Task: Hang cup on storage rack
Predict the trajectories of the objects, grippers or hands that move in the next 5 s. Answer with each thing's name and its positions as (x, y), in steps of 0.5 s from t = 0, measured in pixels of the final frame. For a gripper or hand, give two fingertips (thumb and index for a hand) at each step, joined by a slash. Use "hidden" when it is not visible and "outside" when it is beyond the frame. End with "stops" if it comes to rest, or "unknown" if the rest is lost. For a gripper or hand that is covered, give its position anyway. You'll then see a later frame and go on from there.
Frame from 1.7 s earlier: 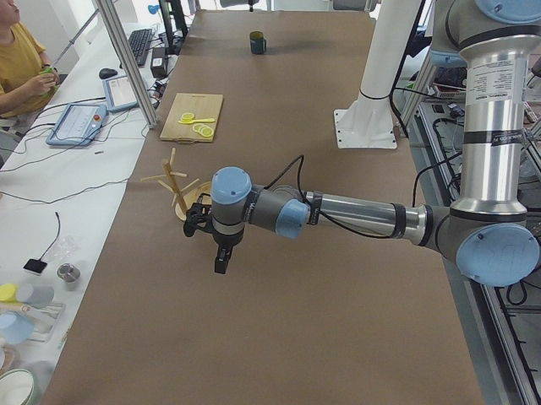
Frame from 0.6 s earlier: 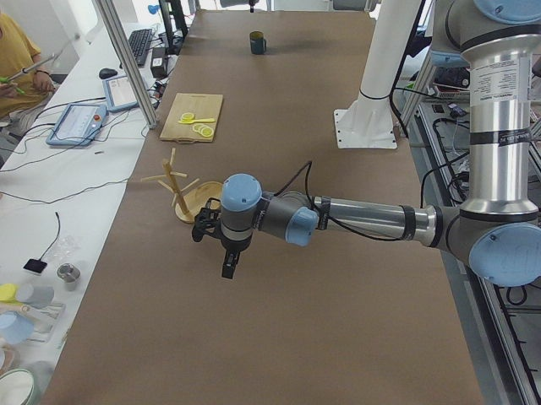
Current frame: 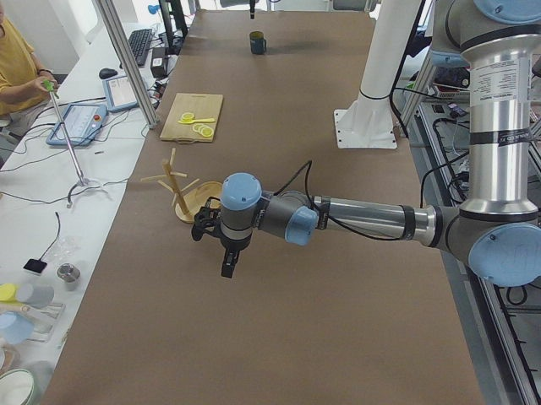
dark teal mug: (258, 43) (258, 43) (258, 43) (258, 43) (255, 43) (253, 51) (255, 68) (263, 90) (266, 98) (269, 107) (273, 115)
green-handled reacher tool: (69, 143) (76, 145) (81, 147) stops
hand on the left: (48, 79)/(53, 85) (52, 76)/(57, 83) (54, 74)/(59, 81) outside outside outside (107, 75)/(114, 68) stops
hand on the right: (52, 80)/(57, 86) (57, 77)/(62, 82) (60, 75)/(66, 78) outside outside outside (55, 63)/(59, 68) (62, 66)/(66, 70) (82, 56)/(87, 58) (101, 45)/(108, 45) (121, 34)/(128, 33)
robot's left gripper: (229, 273)/(237, 246) (229, 274)/(237, 246) (228, 273)/(236, 245) (227, 272)/(236, 245) (227, 271)/(235, 244) (224, 266)/(234, 239) (226, 235)/(234, 209) (231, 187)/(237, 164) (239, 140)/(248, 122) (252, 126)/(265, 112) (267, 128)/(281, 116)
robot's right gripper: (252, 21)/(253, 15) (254, 27)/(254, 20) (255, 35)/(255, 28) (255, 40)/(255, 33) (254, 40)/(254, 39) (249, 42)/(249, 41) (254, 62)/(254, 62) (264, 86)/(264, 86) (273, 103)/(273, 102) (273, 111)/(274, 110) (272, 111)/(273, 105)

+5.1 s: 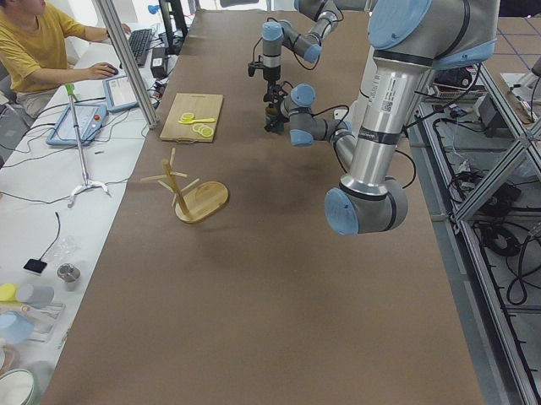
dark teal mug: (273, 116) (273, 117) (274, 117) (274, 117) (274, 117) (270, 119) (262, 122) (255, 125) (233, 130) (200, 136) (191, 137)
hand on the right: (123, 33)/(131, 31) (129, 34)/(137, 32) (135, 36)/(144, 33) (119, 29)/(126, 26) (80, 14)/(80, 9) (61, 6)/(57, 1) (62, 5)/(57, 0) (62, 5)/(58, 0) (57, 23)/(56, 23) (52, 55)/(58, 61) (72, 46)/(79, 49)
robot's left gripper: (268, 129)/(282, 117) (277, 132)/(290, 121) (273, 130)/(286, 119) (273, 133)/(286, 123) (276, 134)/(287, 125) (276, 133)/(286, 126) (282, 125)/(286, 122) (277, 125)/(279, 122) (248, 135)/(249, 131) (212, 129)/(211, 124) (195, 121)/(192, 117)
robot's right gripper: (271, 109)/(272, 103) (258, 92)/(261, 84) (256, 86)/(257, 79) (255, 86)/(257, 78) (255, 83)/(257, 76) (254, 76)/(257, 69) (254, 74)/(256, 68) (252, 69)/(255, 62) (253, 48)/(256, 41) (256, 40)/(257, 32) (256, 40)/(257, 33)

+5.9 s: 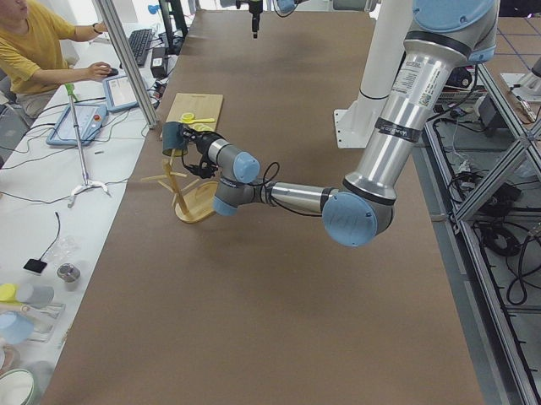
dark teal mug: (175, 138) (174, 144) (175, 148) (176, 151) (177, 154) stops
hand on the right: (109, 30)/(116, 25) (87, 43)/(92, 46) (81, 50)/(85, 56) (85, 54)/(90, 59) (87, 56)/(92, 61) (87, 56)/(92, 60) (87, 56)/(92, 60) (87, 56)/(93, 60) (88, 56)/(93, 60) (101, 48)/(107, 50) (117, 40)/(124, 38)
robot's left gripper: (185, 129)/(181, 127) (185, 137)/(181, 135) (186, 142)/(181, 140) (187, 145)/(182, 143) (190, 146)/(182, 143) (210, 152)/(190, 142) (232, 169)/(219, 151) (239, 213)/(236, 188) (230, 267)/(235, 240) (234, 296)/(241, 269) (248, 297)/(255, 269)
robot's right gripper: (256, 41)/(257, 33) (255, 41)/(257, 33) (256, 41)/(257, 34) (255, 41)/(257, 34) (255, 41)/(257, 34) (255, 42)/(256, 35) (255, 42)/(256, 34) (254, 39)/(255, 31) (253, 32)/(253, 24) (255, 20)/(255, 12) (264, 17)/(263, 9)

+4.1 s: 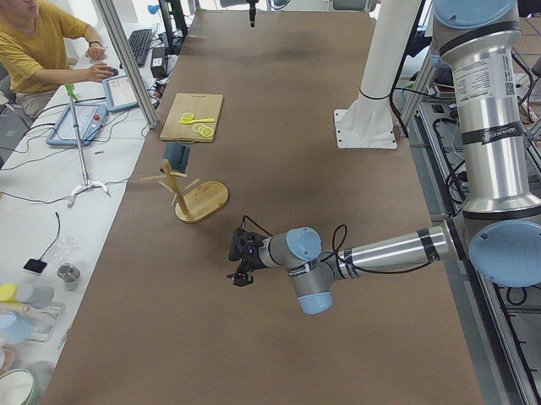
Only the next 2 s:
hand on the right: (88, 56)/(93, 60) (103, 47)/(110, 48) (119, 38)/(126, 36) (135, 29)/(143, 24) (140, 32)/(149, 28)
robot's left gripper: (229, 275)/(235, 248) (236, 296)/(242, 269) (252, 295)/(259, 268) (273, 294)/(276, 265) (273, 293)/(276, 264)
robot's right gripper: (253, 30)/(253, 22) (256, 19)/(256, 11) (264, 17)/(264, 9) stops

